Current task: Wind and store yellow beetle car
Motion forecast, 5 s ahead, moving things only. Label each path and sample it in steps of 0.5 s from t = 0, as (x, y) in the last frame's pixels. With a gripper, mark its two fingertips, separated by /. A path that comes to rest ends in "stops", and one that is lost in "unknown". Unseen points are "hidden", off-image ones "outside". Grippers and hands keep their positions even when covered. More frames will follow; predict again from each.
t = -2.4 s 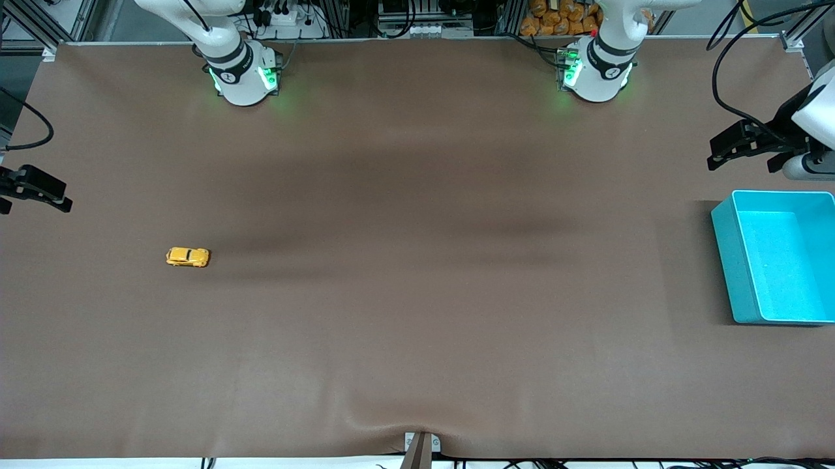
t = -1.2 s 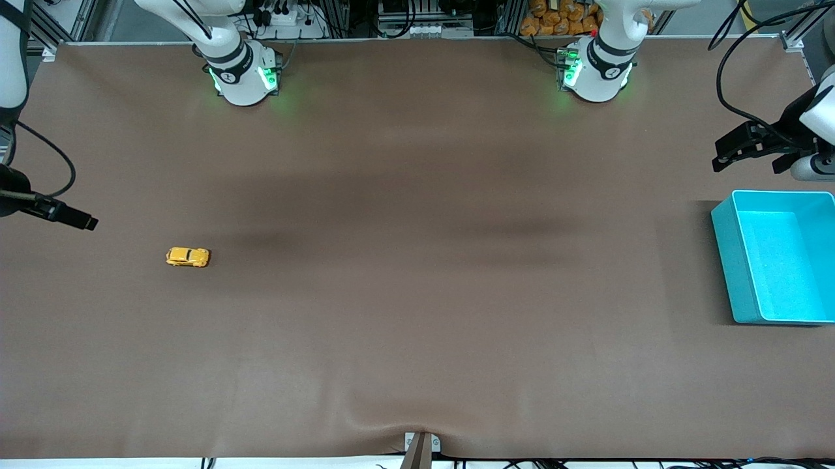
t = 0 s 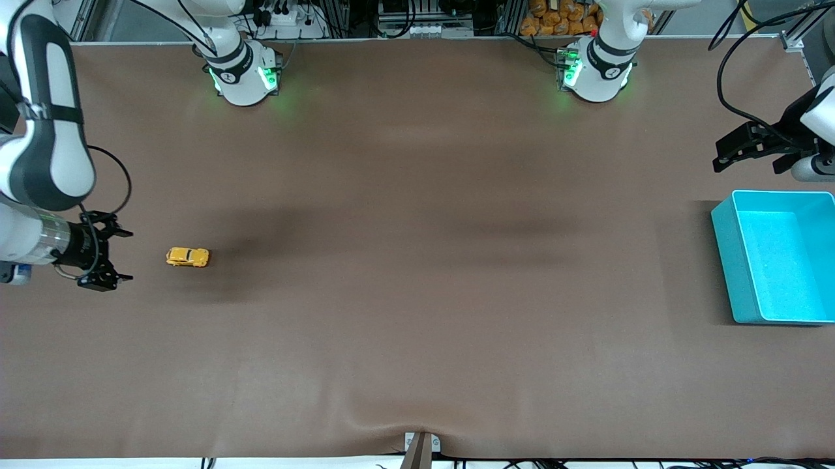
robot's right gripper: (128, 236)/(129, 276) (151, 247)/(140, 284) (176, 246)/(167, 281) (178, 245)/(168, 276) (181, 242)/(174, 270) (184, 243)/(178, 267) (186, 245)/(180, 265) stops

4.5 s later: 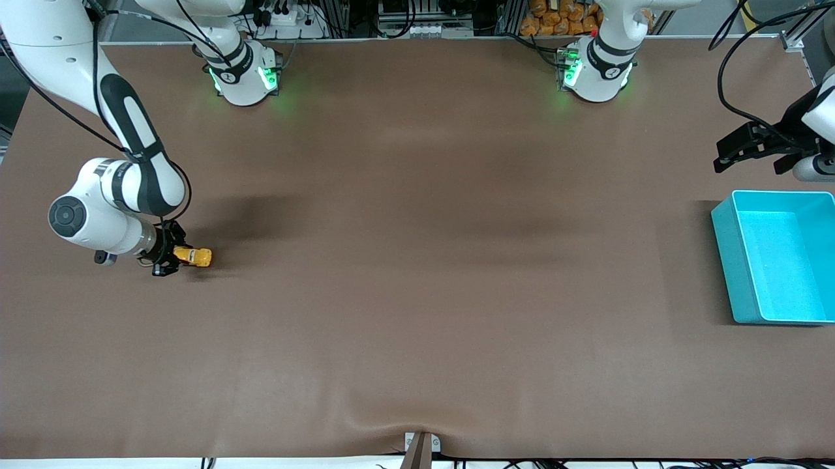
yellow beetle toy car: (192, 257) (188, 255) (182, 255) (172, 255) (163, 255) (146, 255) (134, 255) (127, 255) (122, 254) (125, 251) (128, 249)
robot's right gripper: (189, 248)/(186, 262) (186, 248)/(183, 261) (180, 248)/(177, 261) (169, 248)/(167, 261) (159, 248)/(157, 261) (142, 248)/(140, 261) (129, 248)/(127, 261) (119, 247)/(117, 260) (116, 247)/(114, 260) (106, 246)/(103, 258) (84, 219)/(84, 245)

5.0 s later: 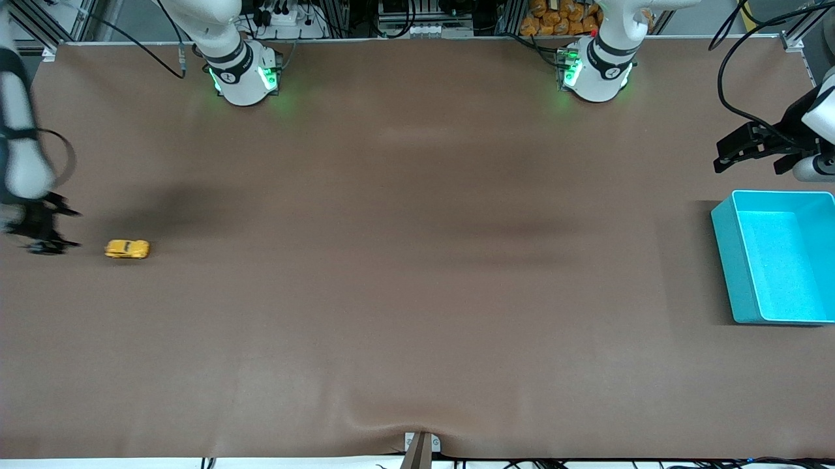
yellow beetle toy car: (128, 249) (281, 250) (464, 246) (639, 231) (687, 221) stops
robot's left gripper: (719, 167)/(773, 169) (719, 167)/(774, 169) (719, 167)/(774, 169) (719, 167)/(774, 169) (720, 167)/(774, 169) (717, 172)/(770, 173) (728, 195)/(777, 191) (725, 209)/(768, 201) (699, 217)/(736, 202) (678, 217)/(708, 197) (707, 218)/(728, 194)
robot's right gripper: (74, 215)/(74, 244) (4, 196)/(10, 239) (18, 203)/(50, 233) (32, 208)/(66, 231) (54, 211)/(88, 231) (46, 217)/(84, 227) (38, 209)/(84, 212) (31, 203)/(81, 204) (35, 205)/(87, 204) (30, 200)/(83, 200) (31, 199)/(84, 198)

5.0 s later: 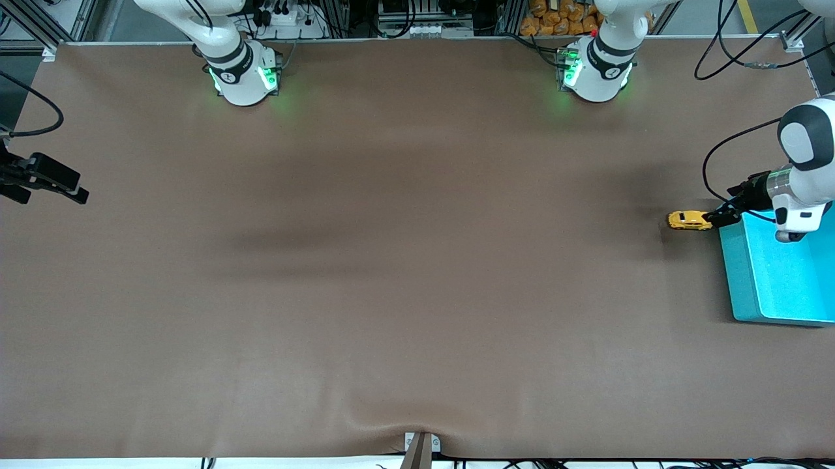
yellow beetle toy car: (690, 220) (690, 220) (690, 220) (690, 220) (690, 221) (690, 229) (718, 234) (762, 248) (799, 257) stops
robot's left gripper: (705, 218)/(728, 194) (695, 232)/(706, 202) (690, 239)/(692, 208) (694, 234)/(693, 204) (693, 231)/(692, 214) (689, 239)/(689, 225) (726, 246)/(726, 230) (780, 259)/(785, 244) (794, 266)/(806, 257) (788, 253)/(804, 251) (788, 258)/(805, 257)

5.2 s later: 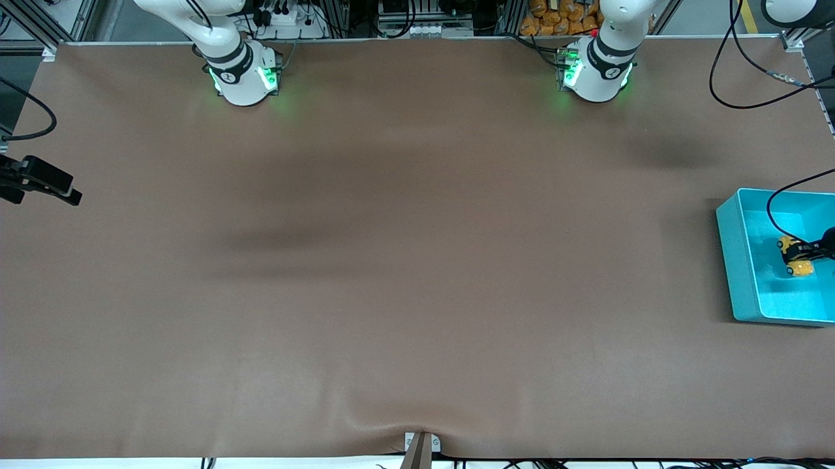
robot's left gripper: (786, 260)/(803, 259) (802, 269)/outside (816, 258)/outside (754, 261)/(796, 256) (704, 216)/(755, 214) (717, 162)/(774, 160) (710, 151)/(767, 153) stops

